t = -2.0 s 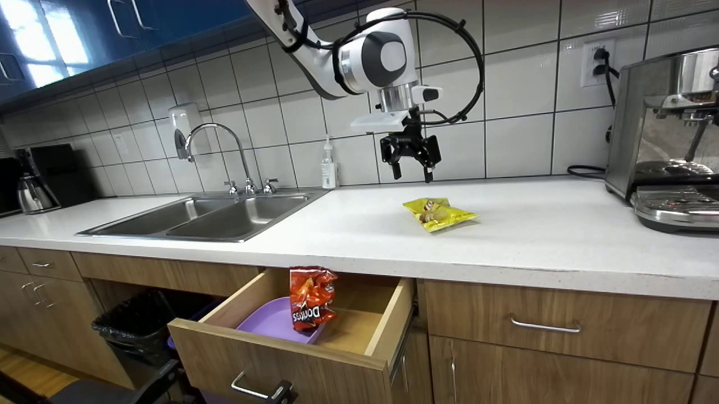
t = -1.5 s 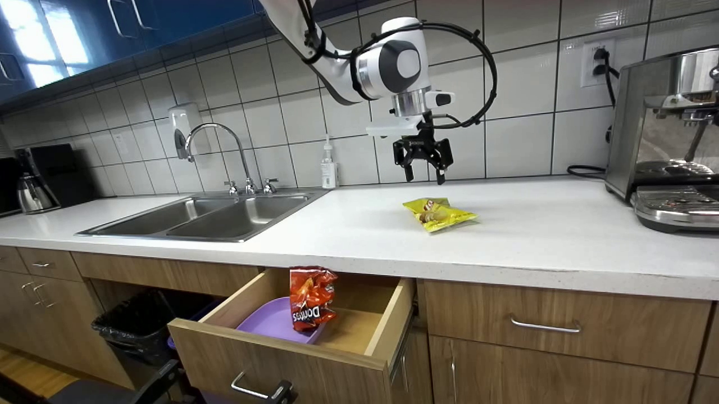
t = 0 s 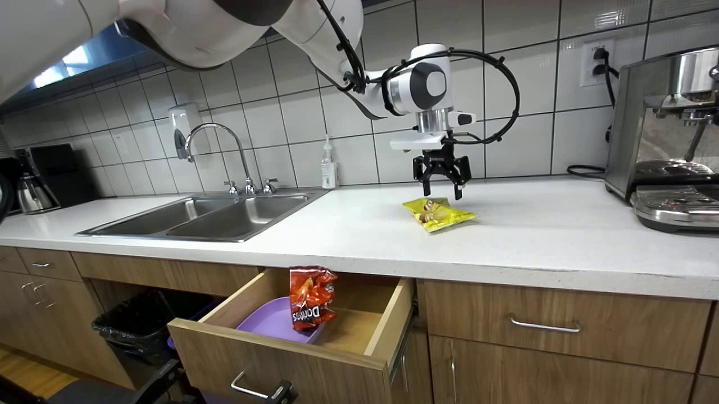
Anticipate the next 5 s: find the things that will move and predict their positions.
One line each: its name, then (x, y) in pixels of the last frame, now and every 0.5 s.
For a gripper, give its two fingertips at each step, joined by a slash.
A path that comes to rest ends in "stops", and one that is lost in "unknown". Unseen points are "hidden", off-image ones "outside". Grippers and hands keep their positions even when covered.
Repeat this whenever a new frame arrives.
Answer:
yellow chip bag: (438, 214) (438, 214) (437, 215) (434, 216) (426, 217) (419, 220) (413, 224) (402, 229) (387, 234) (375, 241) (364, 249)
gripper: (459, 199)/(429, 197) (462, 205)/(432, 202) (461, 207)/(431, 204) (458, 210)/(428, 207) (448, 212)/(419, 209) (441, 213)/(412, 210) (436, 218)/(407, 214) (425, 224)/(395, 220) (411, 230)/(381, 225) (398, 236)/(368, 230) (389, 244)/(360, 237)

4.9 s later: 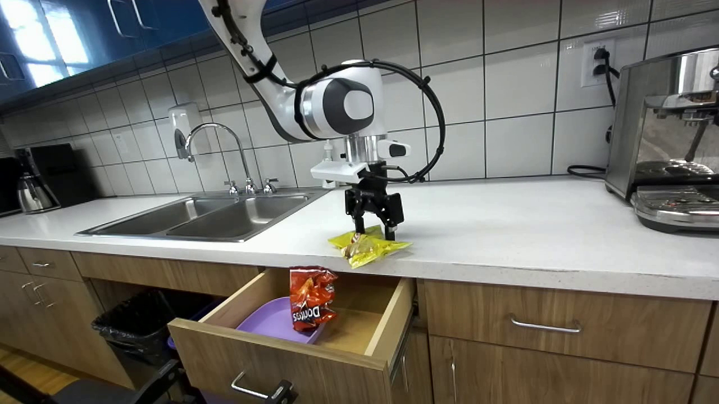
yellow chip bag: (366, 247) (358, 256) (358, 279) (342, 309) (338, 315) stops
red Doritos bag: (311, 297) (311, 297) (309, 300) (302, 307) stops
gripper: (391, 242)/(361, 235) (383, 251)/(355, 243) (371, 262)/(342, 253) (354, 276)/(326, 265) (337, 289)/(309, 275) (322, 299)/(295, 283) (320, 303)/(291, 288) (303, 322)/(272, 306) (296, 340)/(263, 324) (304, 351)/(268, 337) (305, 358)/(268, 344)

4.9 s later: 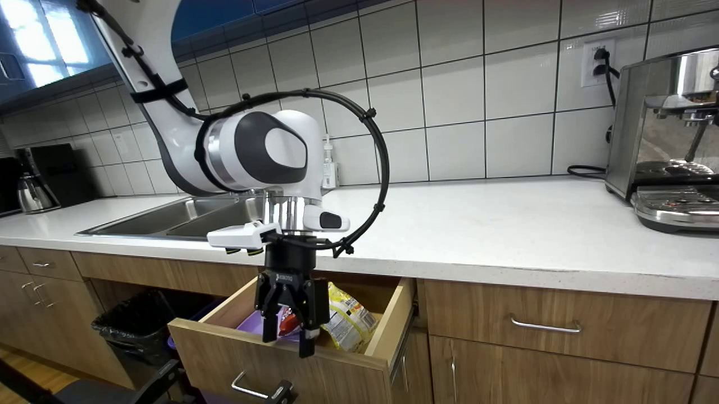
yellow chip bag: (338, 315) (338, 315) (338, 315) (341, 314) (346, 309) (350, 306) (353, 301) (358, 297) (361, 294) hidden hidden
red Doritos bag: (300, 309) (300, 309) (300, 309) (302, 307) (308, 303) (313, 299) (319, 295) (324, 291) (327, 290) hidden hidden
wooden drawer: (301, 337) (301, 337) (301, 337) (303, 336) (307, 332) (312, 327) (317, 323) (322, 318) (325, 315) (329, 311) (332, 308)
purple plate: (281, 323) (281, 323) (281, 323) (283, 321) (289, 314) (296, 307) (302, 301) (308, 295) (311, 292) hidden hidden
gripper: (307, 355)/(270, 342) (299, 364)/(261, 351) (296, 373)/(258, 359) (308, 367)/(270, 354) (319, 354)/(281, 343) (329, 343)/(291, 333) (338, 334)/(301, 325) (347, 325)/(311, 319) (352, 324)/(316, 319) (359, 316)/(324, 311) (364, 307)/(330, 304)

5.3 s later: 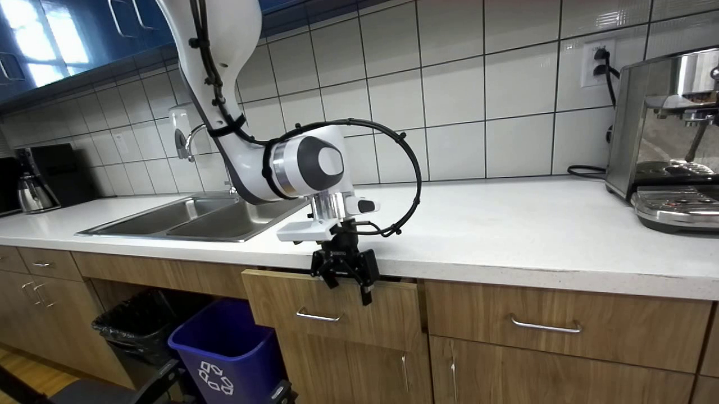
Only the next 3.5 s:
gripper: (367, 304)/(333, 300) (369, 303)/(335, 300) (369, 302)/(335, 298) (368, 291)/(335, 287) (367, 271)/(336, 266) (365, 258)/(334, 252) (363, 237)/(333, 231) (362, 233)/(333, 228)

